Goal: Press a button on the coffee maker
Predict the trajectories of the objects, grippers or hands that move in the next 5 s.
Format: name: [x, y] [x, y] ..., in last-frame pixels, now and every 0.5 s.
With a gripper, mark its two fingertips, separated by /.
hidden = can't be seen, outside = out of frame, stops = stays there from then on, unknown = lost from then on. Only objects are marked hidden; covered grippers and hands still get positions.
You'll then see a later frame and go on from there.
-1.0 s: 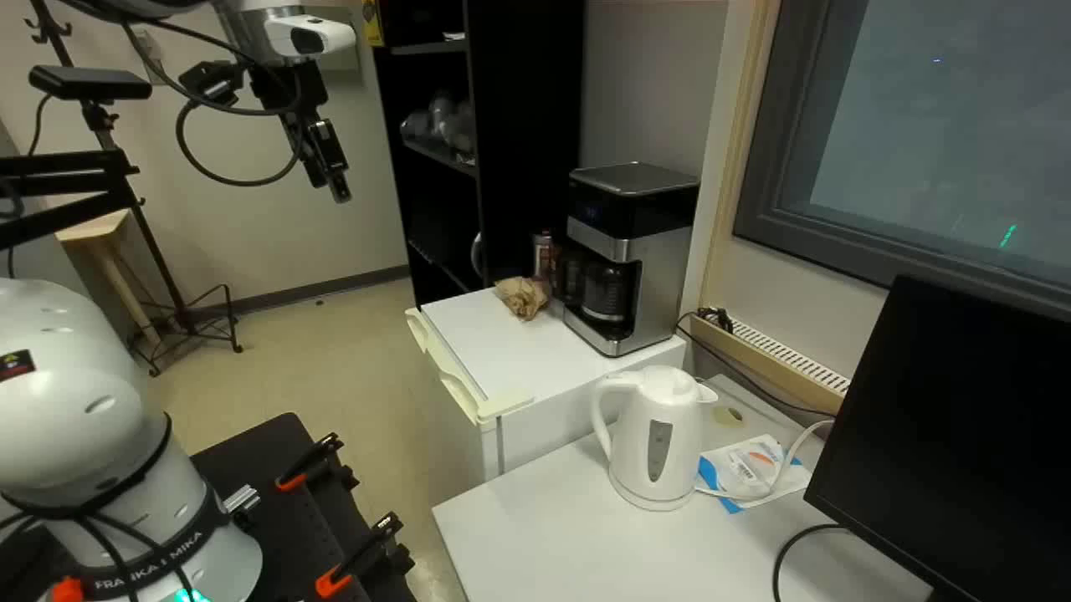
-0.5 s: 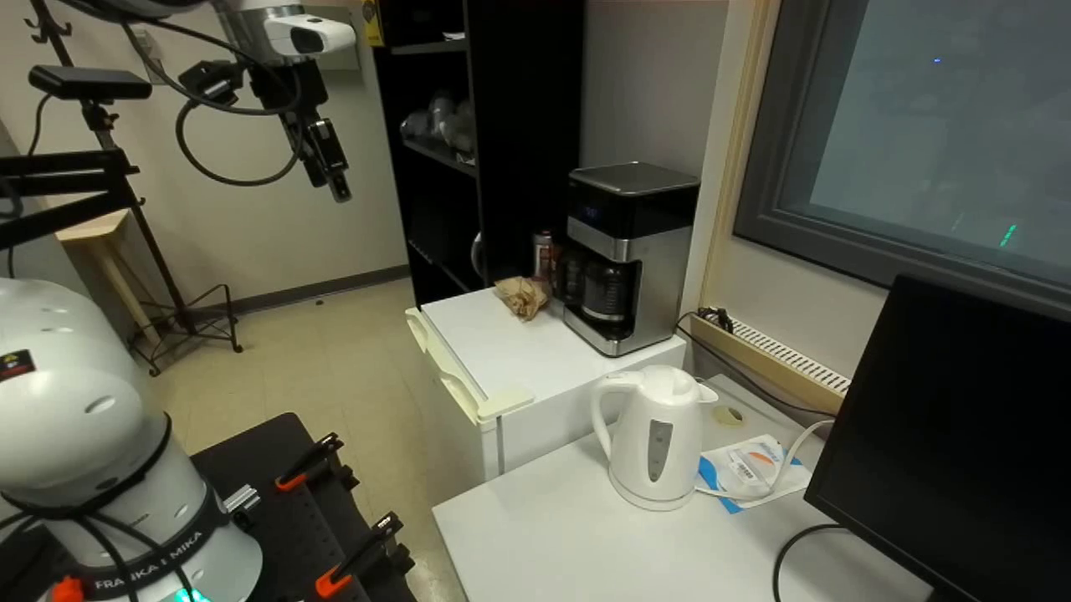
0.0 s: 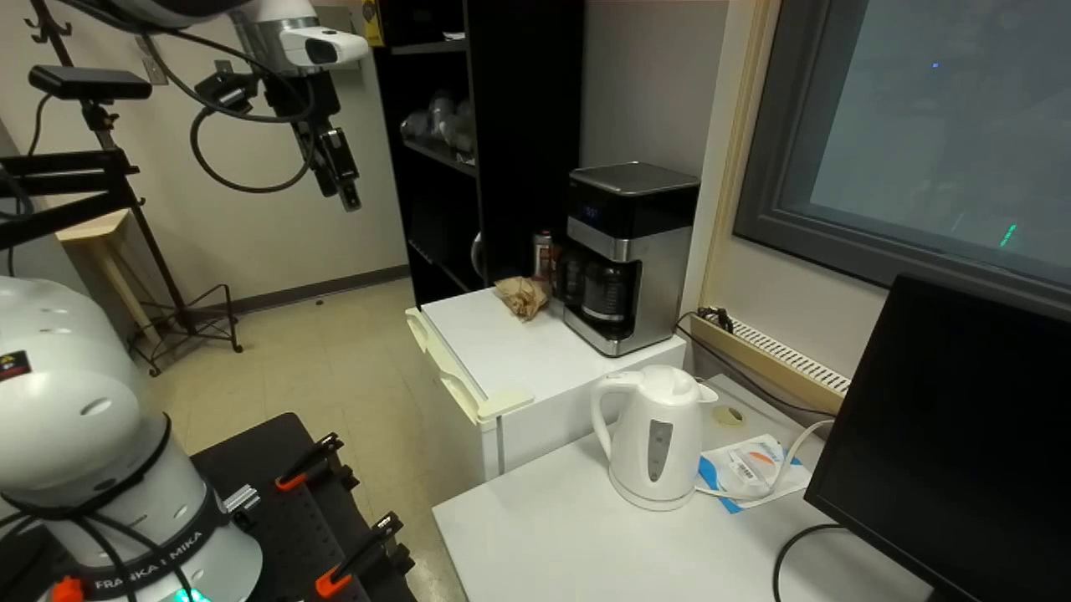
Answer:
gripper: [357, 209]/[336, 196] [400, 238]/[375, 227] [455, 249]/[424, 243] [508, 244]/[471, 252] [531, 229]/[501, 244] [535, 217]/[527, 223] [539, 210]/[539, 210] [542, 218]/[542, 218] [548, 223]/[548, 223] [558, 224]/[558, 224] [561, 228]/[561, 228]

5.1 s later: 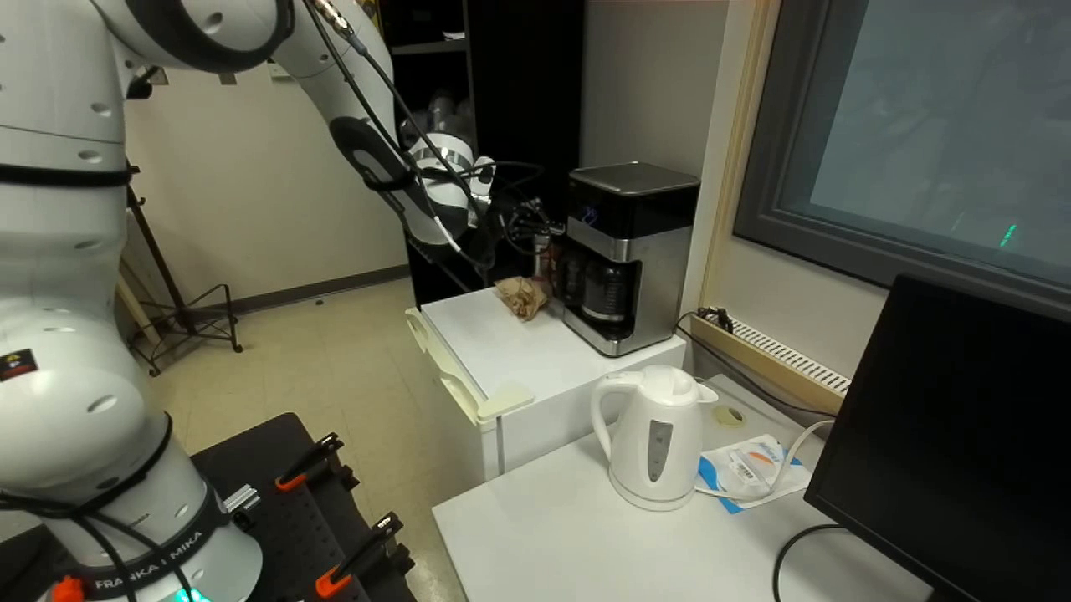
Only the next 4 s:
gripper: [561, 228]/[561, 228] [564, 229]/[564, 229] [567, 229]/[567, 229] [568, 230]/[568, 230] [567, 230]/[567, 231] [558, 225]/[558, 226] [546, 224]/[546, 224] [535, 226]/[534, 226] [531, 265]/[530, 265]

